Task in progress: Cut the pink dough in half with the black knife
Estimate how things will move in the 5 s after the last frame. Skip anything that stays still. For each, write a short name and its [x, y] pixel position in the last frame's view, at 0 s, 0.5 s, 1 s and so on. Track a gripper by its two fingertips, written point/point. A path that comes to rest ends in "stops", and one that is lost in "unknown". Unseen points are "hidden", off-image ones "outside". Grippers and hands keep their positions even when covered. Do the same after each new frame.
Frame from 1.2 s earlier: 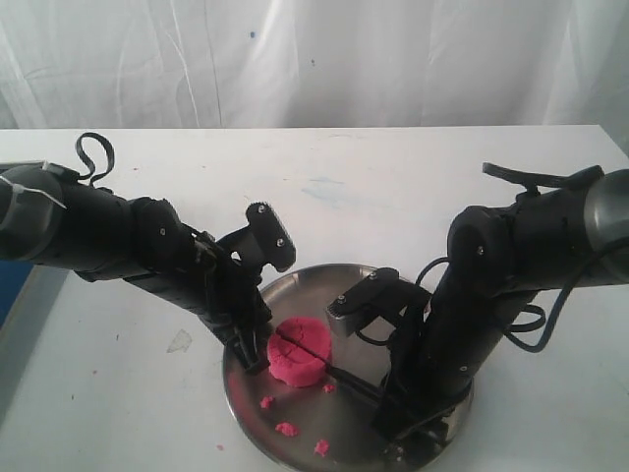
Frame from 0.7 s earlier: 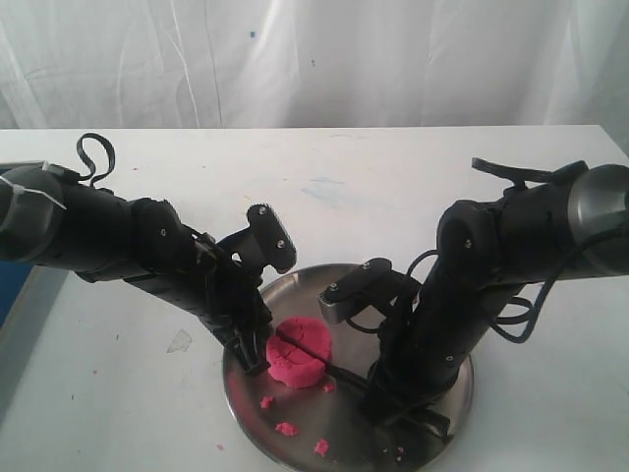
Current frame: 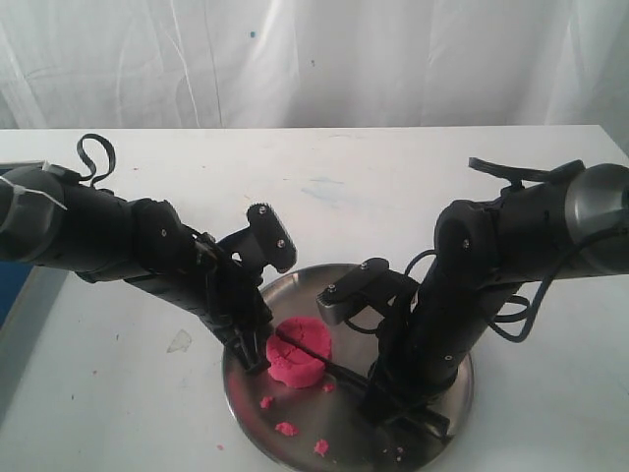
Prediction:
black knife: [363, 383] [356, 371] [356, 371] [348, 389] [372, 377] [390, 352] [401, 287] [413, 315] [413, 334] stops
pink dough half: [295, 361] [294, 363] [294, 363] [291, 370] [281, 387] [285, 392] stops
pink dough half: [307, 338] [333, 319] [333, 319] [343, 328] [354, 326] [361, 320] stops
round metal plate: [348, 370] [348, 370] [348, 370] [350, 374] [355, 377] [361, 378] stops
robot's left gripper: [259, 318]/[261, 321] [262, 289]/[264, 292] [260, 206]/[263, 209] [238, 164]/[241, 168] [223, 168]/[225, 172] [219, 170]/[221, 174] [219, 170]/[221, 175] [218, 175]/[220, 179] [217, 179]/[220, 183] [217, 179]/[220, 183] [212, 185]/[214, 189]
robot's right gripper: [381, 420]/[394, 406] [382, 418]/[392, 407] [381, 418]/[392, 406] [379, 429]/[390, 417] [382, 444]/[392, 430] [432, 406]/[443, 394] [415, 338]/[428, 326] [432, 371]/[447, 364] [431, 387]/[445, 380] [420, 380]/[445, 367] [462, 275]/[482, 265]

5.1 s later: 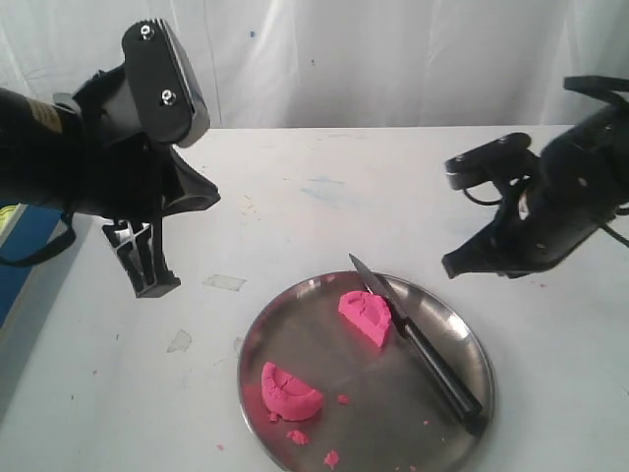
robot's left gripper: [209, 196]/[211, 200] [77, 214]/[81, 216] outside outside outside outside outside outside outside outside outside
robot's right gripper: [493, 270]/[501, 268] [621, 129]/[621, 129] outside outside outside outside outside stops

